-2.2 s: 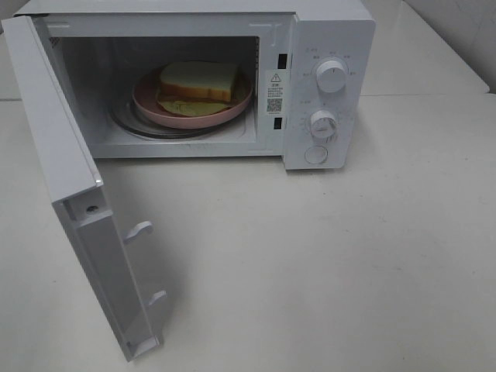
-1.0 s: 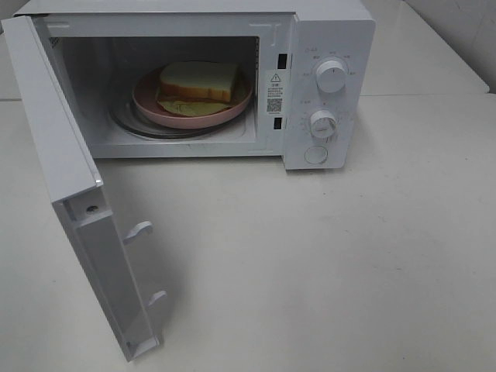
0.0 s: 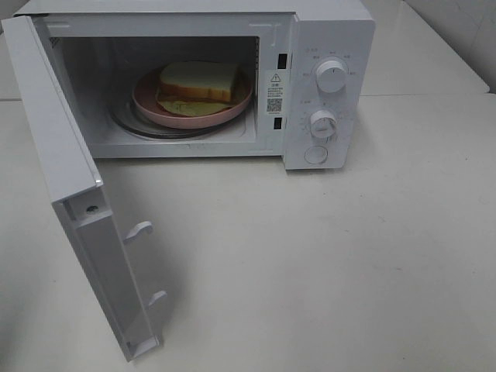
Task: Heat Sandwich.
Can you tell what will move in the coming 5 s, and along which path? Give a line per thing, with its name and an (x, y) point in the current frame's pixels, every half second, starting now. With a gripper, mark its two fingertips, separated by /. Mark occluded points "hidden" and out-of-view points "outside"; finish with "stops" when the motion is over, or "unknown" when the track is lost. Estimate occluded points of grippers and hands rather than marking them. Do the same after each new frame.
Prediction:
white microwave door: (77, 183) (77, 183) (77, 183) (77, 183) (92, 170) (127, 138) (163, 106) (164, 106) (165, 100) (165, 97) (164, 96)
left gripper: outside outside outside outside outside outside (137, 76)/(140, 84) (189, 68)/(192, 76) (227, 61)/(231, 69) (255, 61)/(259, 67) (266, 60)/(270, 66)

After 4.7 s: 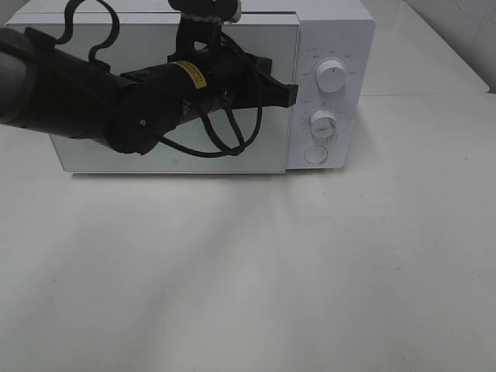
left gripper: (266, 62)/(270, 67) (266, 59)/(270, 65) (256, 80)/(261, 87) (246, 101)/(252, 108) (236, 122)/(243, 129) (206, 152)/(216, 159) (104, 122)/(116, 129) outside outside outside outside

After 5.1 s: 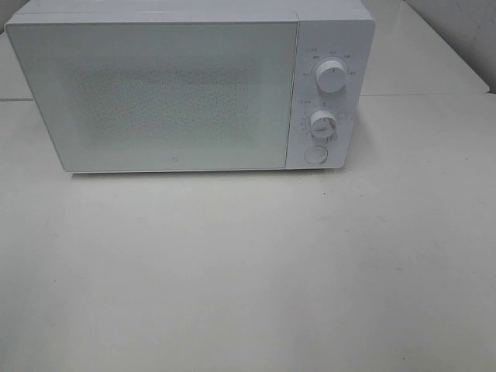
right gripper: outside outside outside outside outside outside outside outside outside (487, 93)/(494, 90) (470, 93)/(486, 91)

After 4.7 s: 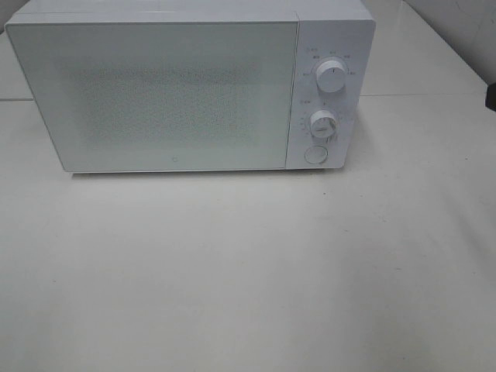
right gripper: (487, 93)/(494, 90) (459, 93)/(479, 91) (425, 100)/(457, 102) (380, 131)/(418, 139) (358, 140)/(398, 146) (339, 134)/(379, 139) (335, 138)/(373, 141) (320, 134)/(356, 135) (307, 128)/(341, 128) (308, 126)/(339, 126) (309, 125)/(336, 125)

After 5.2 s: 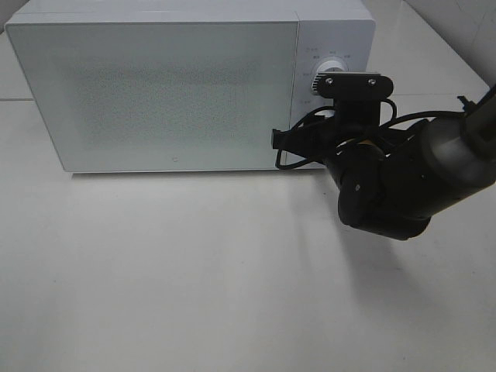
right gripper: (310, 124)/(336, 124) (311, 121)/(334, 127) (313, 117)/(332, 131) (319, 113)/(328, 135) (324, 112)/(322, 136) (325, 112)/(321, 136) (325, 112)/(320, 136) (332, 106)/(323, 140) (335, 106)/(329, 146) (330, 112)/(335, 153) (326, 118)/(340, 159)

